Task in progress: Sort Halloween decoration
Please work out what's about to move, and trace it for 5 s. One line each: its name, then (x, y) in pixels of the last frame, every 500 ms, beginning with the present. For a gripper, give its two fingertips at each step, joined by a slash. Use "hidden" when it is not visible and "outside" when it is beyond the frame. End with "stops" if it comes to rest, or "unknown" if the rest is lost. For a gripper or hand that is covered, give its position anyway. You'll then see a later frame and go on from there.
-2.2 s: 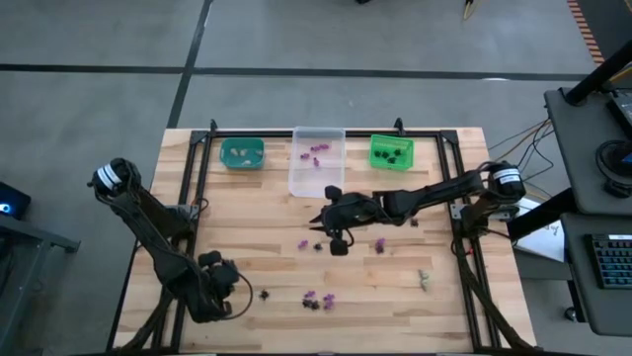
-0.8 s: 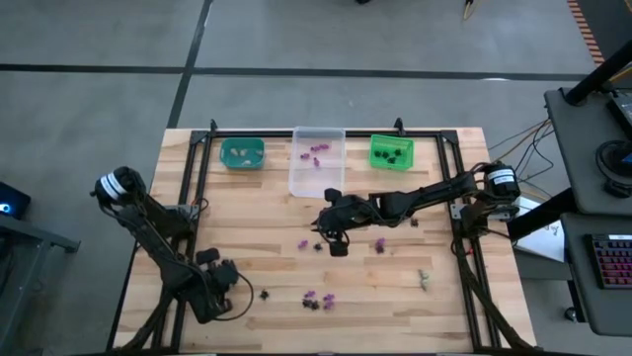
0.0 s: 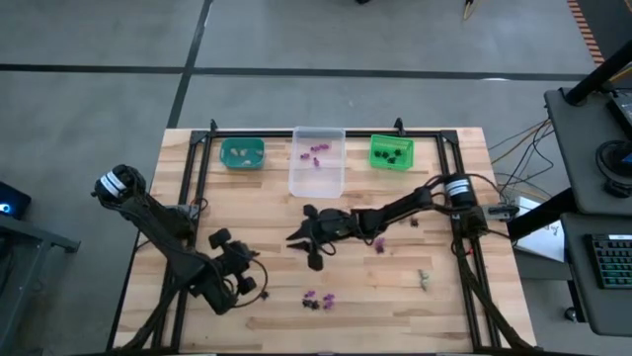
black toy spider: (256, 254) (257, 254) (257, 254) (259, 254) (263, 255) hidden hidden hidden hidden hidden (376, 157)
robot's left gripper: (255, 252)/(255, 252) (257, 251)/(257, 251) (258, 252)/(258, 252) (258, 252)/(258, 252) (255, 247)/(258, 253) (258, 239)/(262, 247) (260, 235)/(265, 243) (262, 234)/(266, 242) (263, 234)/(268, 242) (277, 254)/(280, 262) (290, 249)/(292, 257)
robot's right gripper: (287, 244)/(286, 239) (267, 258)/(266, 248) (260, 258)/(258, 249) (258, 254)/(258, 254) (265, 254)/(265, 254) (302, 223)/(302, 222) (360, 152)/(360, 152) (386, 150)/(386, 149) (376, 157)/(381, 152) (353, 180)/(355, 174) (345, 230)/(344, 223)

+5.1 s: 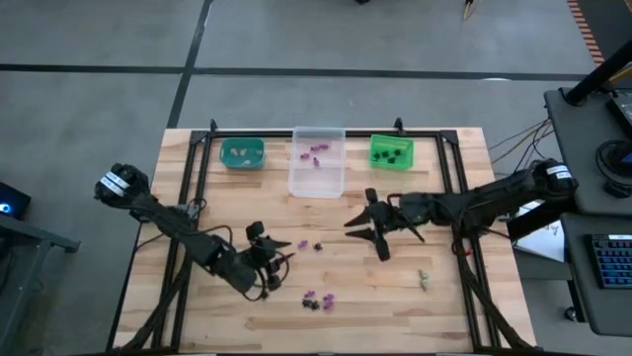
purple toy spider: (303, 244) (303, 244) (303, 244) (303, 245) (304, 246) (304, 244) hidden hidden hidden hidden (307, 184)
robot's left gripper: (291, 244)/(294, 252) (289, 230)/(294, 242) (299, 239)/(304, 250) (299, 238)/(304, 249) (303, 244)/(304, 246) (303, 243)/(303, 244) (310, 211)/(310, 211) (306, 166)/(306, 167) (302, 161)/(303, 163) (301, 159)/(305, 165) (312, 178)/(314, 185)
robot's right gripper: (345, 233)/(344, 226) (347, 230)/(347, 224) (347, 231)/(347, 225) (346, 235)/(346, 229) (346, 235)/(346, 229) (346, 236)/(346, 231) (356, 228)/(358, 223) (357, 216)/(359, 210) stops

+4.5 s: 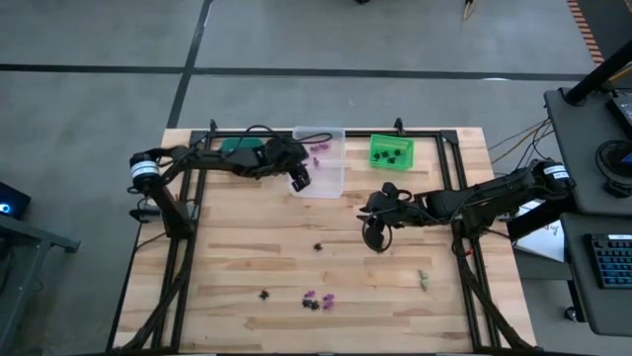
robot's left gripper: (301, 159)/(305, 165) (312, 178)/(314, 185) (314, 213)/(315, 220) (312, 219)/(314, 225) stops
robot's right gripper: (357, 216)/(359, 211) (357, 216)/(360, 212) (353, 226)/(356, 222) (377, 229)/(381, 224) (398, 222)/(402, 218) (399, 220)/(403, 216) (393, 221)/(397, 217) (392, 246)/(395, 242) (418, 263)/(423, 258) (421, 275)/(429, 269) (419, 276)/(426, 271)

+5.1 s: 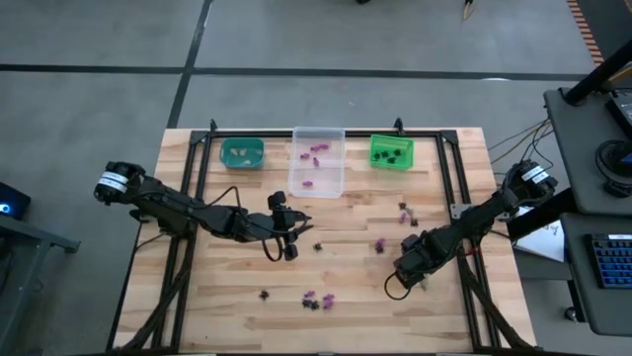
pale white toy spider: (424, 275) (424, 275) hidden hidden (299, 167) (280, 163) (261, 159) (256, 160) stops
robot's left gripper: (311, 219)/(313, 225) (311, 219)/(313, 225) (312, 218)/(314, 224) (290, 211)/(291, 217) (268, 190)/(270, 197) (254, 181)/(256, 188) (258, 184)/(260, 191) (260, 184)/(261, 190) (260, 185)/(262, 191) (263, 211)/(265, 216) (269, 254)/(271, 259)
robot's right gripper: (418, 275)/(426, 269) (418, 272)/(420, 271) (417, 264)/(417, 264) (344, 219)/(344, 219) (288, 148)/(288, 147) (259, 130)/(259, 130) (255, 133)/(255, 133) (254, 140)/(256, 138) (254, 149)/(258, 144) (306, 172)/(307, 166) (340, 213)/(340, 208)

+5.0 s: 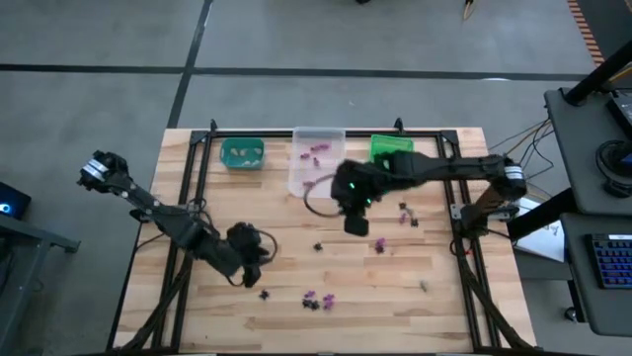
robot's left gripper: (269, 254)/(271, 259) (263, 288)/(264, 294) (257, 297)/(258, 303) (259, 287)/(259, 292) (258, 285)/(259, 290) (261, 296)/(261, 301) (261, 295)/(261, 295) (260, 294)/(260, 294) (260, 293)/(260, 293) (263, 293)/(263, 293) (266, 291)/(266, 291)
robot's right gripper: (340, 213)/(340, 208) (334, 256)/(333, 251) (306, 274)/(306, 271) (280, 285)/(280, 282) (274, 295)/(275, 285) (277, 301)/(277, 289) (275, 298)/(276, 287) (271, 300)/(271, 291) stops

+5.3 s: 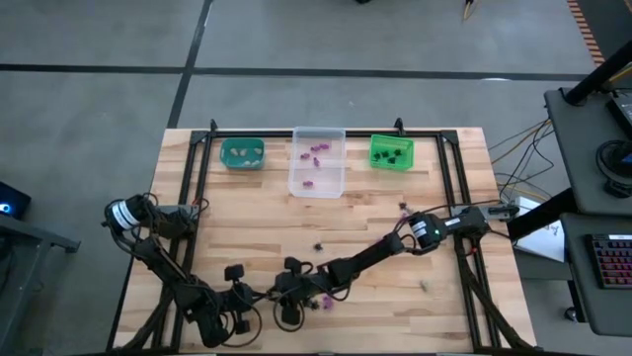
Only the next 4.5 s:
robot's right gripper: (269, 297)/(270, 289) (270, 298)/(270, 289) (268, 295)/(269, 286) (267, 291)/(268, 284) (269, 292)/(271, 287) (272, 294)/(273, 288) (273, 293)/(273, 289) (270, 291)/(271, 288) (269, 280)/(269, 278) (272, 268)/(273, 266)

